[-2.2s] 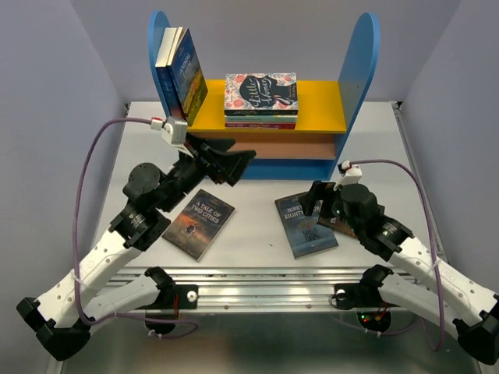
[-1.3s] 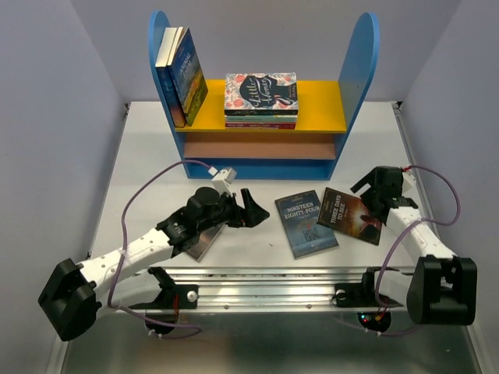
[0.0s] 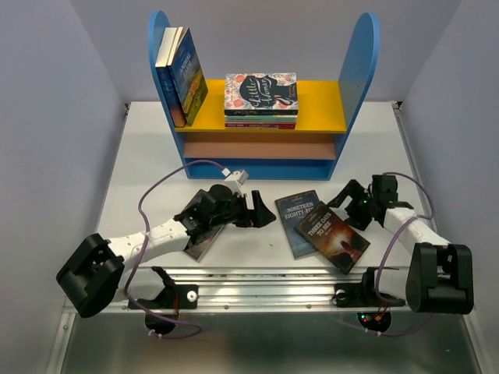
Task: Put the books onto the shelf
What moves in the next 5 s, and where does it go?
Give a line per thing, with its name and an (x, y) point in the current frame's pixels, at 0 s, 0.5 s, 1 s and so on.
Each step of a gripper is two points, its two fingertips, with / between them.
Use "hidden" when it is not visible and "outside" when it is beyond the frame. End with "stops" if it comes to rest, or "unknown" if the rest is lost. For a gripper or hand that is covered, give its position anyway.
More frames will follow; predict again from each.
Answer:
brown Three Days to See book: (333, 237) (320, 249) (320, 249) (320, 249) (320, 249) (320, 249) (317, 247) (293, 182) (262, 181) (263, 205) (269, 217)
robot's left gripper: (256, 215)/(275, 217) (265, 226)/(283, 227) (270, 254)/(287, 257) (280, 250)/(292, 249) (283, 251)/(292, 251) (287, 251)/(290, 251) (285, 247)/(286, 247) (270, 197)/(271, 197) (243, 188)/(245, 188) (246, 217)/(247, 218) (244, 225)/(245, 226)
robot's right gripper: (327, 205)/(343, 220) (314, 215)/(333, 227) (317, 220)/(337, 231) (317, 221)/(337, 233) (317, 221)/(337, 233) (318, 220)/(339, 232) (319, 217)/(340, 228) (324, 192)/(345, 199) (305, 184)/(325, 182) (281, 195)/(296, 179) (280, 219)/(278, 191)

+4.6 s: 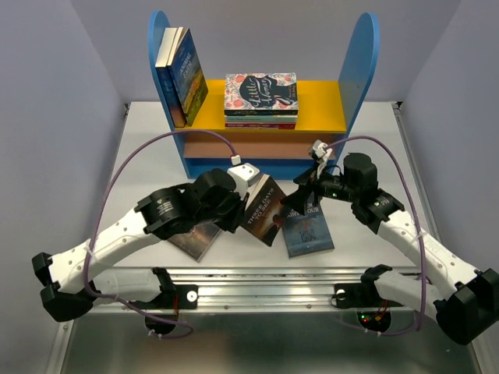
brown Three Days to See book: (265, 210) (270, 218) (273, 221) (270, 204) (270, 191) (269, 184) (266, 186) (256, 164) (236, 110) (216, 56) (208, 46)
robot's left gripper: (243, 218)/(244, 219) (245, 227)/(246, 228) (245, 227)/(246, 228) (224, 195)/(250, 205) (205, 198)/(228, 198) (227, 181)/(247, 185) (244, 174)/(253, 178) (247, 179)/(248, 179) (229, 144)/(230, 145) (207, 54)/(209, 55) (210, 54)/(212, 54)
robot's right gripper: (280, 200)/(292, 181) (279, 217)/(276, 189) (276, 213)/(275, 212) (269, 191)/(269, 189) (277, 174)/(278, 173) (278, 175)/(278, 174) (277, 177)/(277, 176) (271, 171)/(271, 170) (276, 162)/(290, 151) (287, 160)/(308, 152) (289, 162)/(311, 155)

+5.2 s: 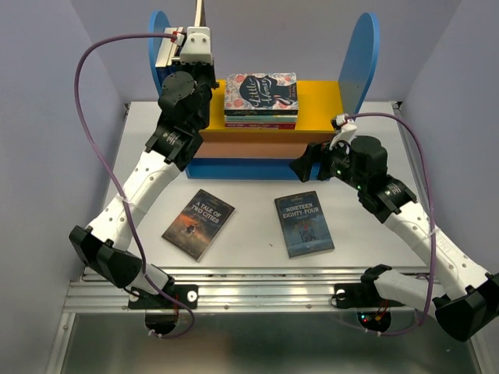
brown Three Days to See book: (204, 48) (201, 61) (205, 74) (198, 76) stops
robot's left gripper: (199, 51)/(201, 51) (196, 63)/(198, 63) (199, 77)/(201, 77) (194, 78)/(196, 78) (193, 79)/(196, 79) (189, 84)/(198, 84) (189, 85)/(200, 85) (182, 82)/(199, 81) (171, 74)/(203, 74) (178, 32)/(215, 43) (248, 65)/(279, 72)
robot's right gripper: (289, 163)/(312, 156) (288, 166)/(310, 158) (286, 168)/(307, 160) (286, 169)/(307, 161) (285, 171)/(306, 163) (285, 171)/(306, 163) (284, 172)/(305, 164) (282, 175)/(302, 166) (281, 177)/(299, 168) stops

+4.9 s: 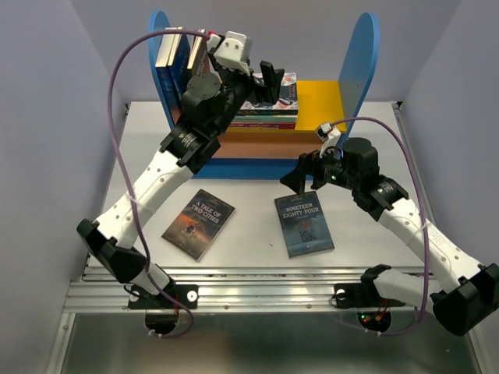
robot's left gripper: (249, 59)/(281, 68) (214, 57)/(245, 56) (194, 58)/(225, 52) (203, 69)/(232, 63) (194, 72)/(222, 62) (197, 70)/(226, 61) (204, 60)/(234, 53) (219, 48)/(249, 47) (233, 80)/(261, 88) (247, 198)/(267, 201) (262, 213)/(286, 211)
robot's right gripper: (280, 179)/(298, 169) (281, 180)/(299, 170) (282, 179)/(300, 169) (282, 178)/(301, 168) (282, 178)/(302, 168) (282, 178)/(302, 168) (282, 178)/(301, 168) (283, 178)/(302, 168) (291, 184)/(312, 178) (306, 193)/(330, 197) (315, 202)/(338, 211)

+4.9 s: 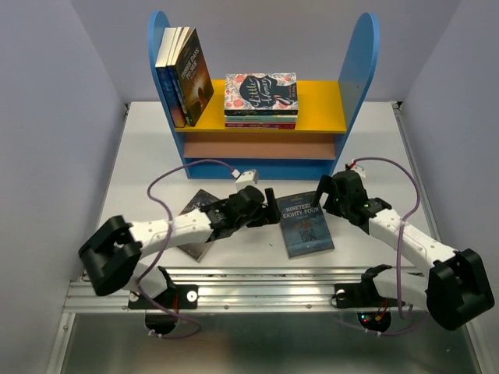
blue Nineteen Eighty-Four book: (304, 224) (304, 224) (305, 224) (303, 224) (303, 223) (302, 221) (301, 213) (297, 206) (293, 203) (288, 205) (285, 208)
robot's left gripper: (256, 216)/(280, 214) (264, 214)/(286, 212) (278, 215)/(287, 215) (280, 213)/(286, 213) (280, 213)/(285, 213) (280, 213)/(285, 213) (268, 218)/(288, 215) (247, 205)/(264, 201) (258, 208)/(270, 209) (266, 208)/(272, 210) (272, 214)/(275, 215)
robot's right gripper: (313, 199)/(337, 208) (316, 210)/(338, 221) (306, 213)/(327, 222) (302, 215)/(321, 224) (299, 204)/(314, 212) (304, 213)/(308, 215) (306, 210)/(308, 211) (309, 198)/(310, 198) (303, 200)/(304, 199) (299, 200)/(299, 200) (296, 203)/(297, 203)

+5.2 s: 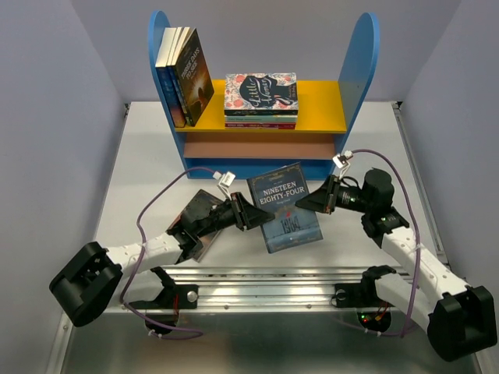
blue Nineteen Eighty-Four book: (285, 208) (267, 192) (252, 127) (237, 61) (221, 51) (205, 55) (202, 70) (200, 74) (196, 76) stops
robot's left gripper: (272, 214)/(274, 214) (259, 200)/(262, 201) (235, 157)/(239, 159) (225, 64)/(232, 65) (197, 53)/(203, 54) (195, 64)/(201, 65) (197, 84)/(203, 84) (195, 91)/(200, 91) (191, 93)/(197, 92) stops
robot's right gripper: (295, 203)/(296, 203) (293, 191)/(301, 189) (302, 183)/(316, 182) (303, 185)/(319, 183) stops

